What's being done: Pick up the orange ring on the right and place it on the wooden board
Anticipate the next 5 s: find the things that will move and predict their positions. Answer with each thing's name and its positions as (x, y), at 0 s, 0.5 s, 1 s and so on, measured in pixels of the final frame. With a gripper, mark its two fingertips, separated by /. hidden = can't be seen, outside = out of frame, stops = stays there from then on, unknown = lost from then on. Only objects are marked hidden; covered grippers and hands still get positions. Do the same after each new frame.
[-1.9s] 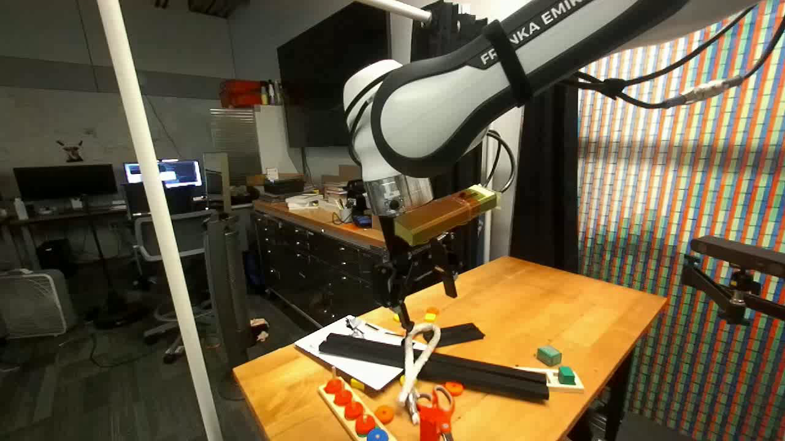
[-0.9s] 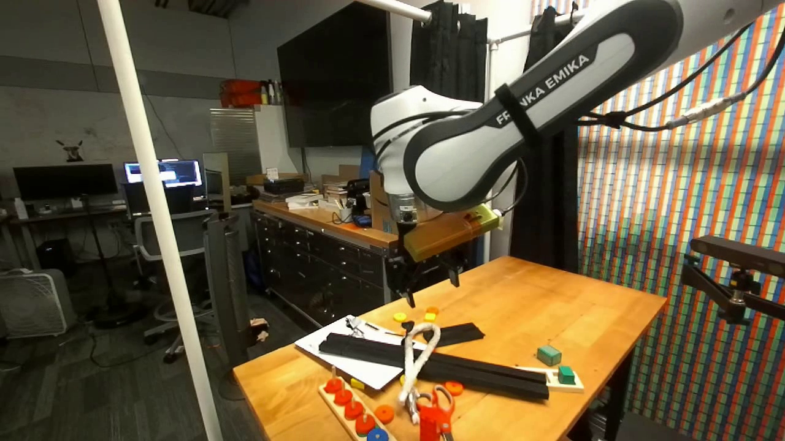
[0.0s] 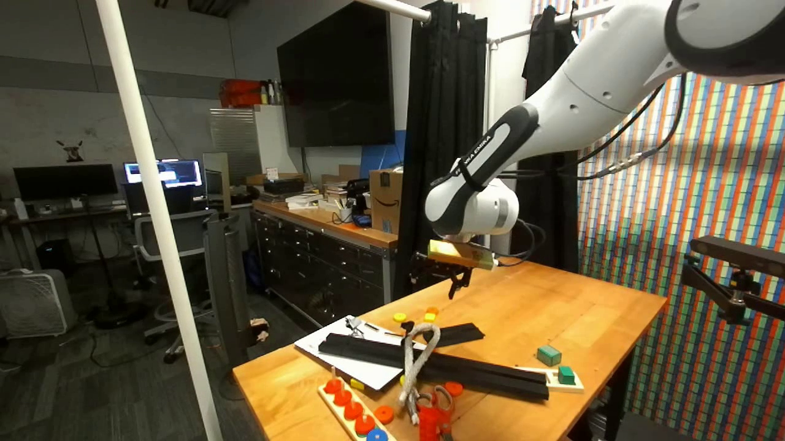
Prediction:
gripper: (450, 296)/(417, 291) (447, 292)/(416, 285) (450, 288)/(421, 283) (452, 299)/(424, 294) (449, 309)/(421, 304) stops

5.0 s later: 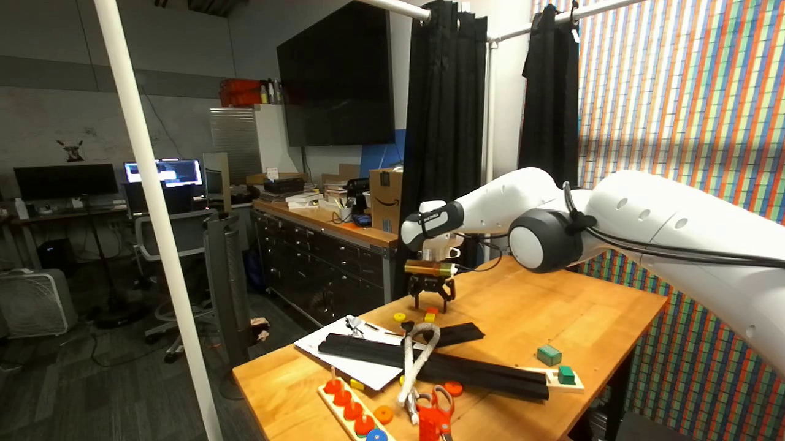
orange ring: (432, 311) (432, 311) (429, 311) (425, 309) (404, 293) (379, 299) (372, 327) (362, 351) (349, 368) (338, 371) (337, 368)
gripper: (446, 311)/(420, 308) (444, 313)/(419, 310) (437, 312)/(425, 310) (434, 310)/(422, 309) (412, 292)/(400, 291) (387, 299)/(372, 300) (382, 326)/(366, 330) (375, 354)/(360, 360) (357, 365)/(341, 372) (342, 367)/(327, 374) (344, 363)/(329, 370)

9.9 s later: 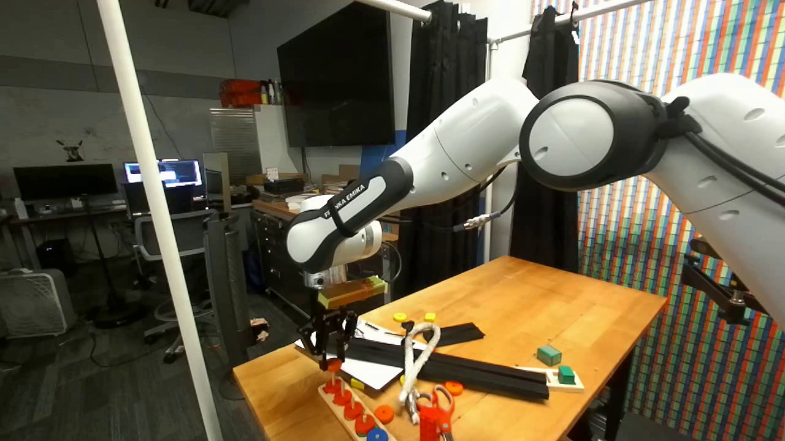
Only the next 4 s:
orange ring: (334, 365) (334, 366) (336, 378) (337, 386) stops
gripper: (342, 361)/(327, 368) (342, 361)/(327, 368) (345, 375)/(329, 383) (351, 377)/(325, 390) (356, 351)/(321, 365) (382, 296)/(344, 303) (451, 290)/(411, 295) (526, 340)/(492, 359) (557, 350)/(542, 386)

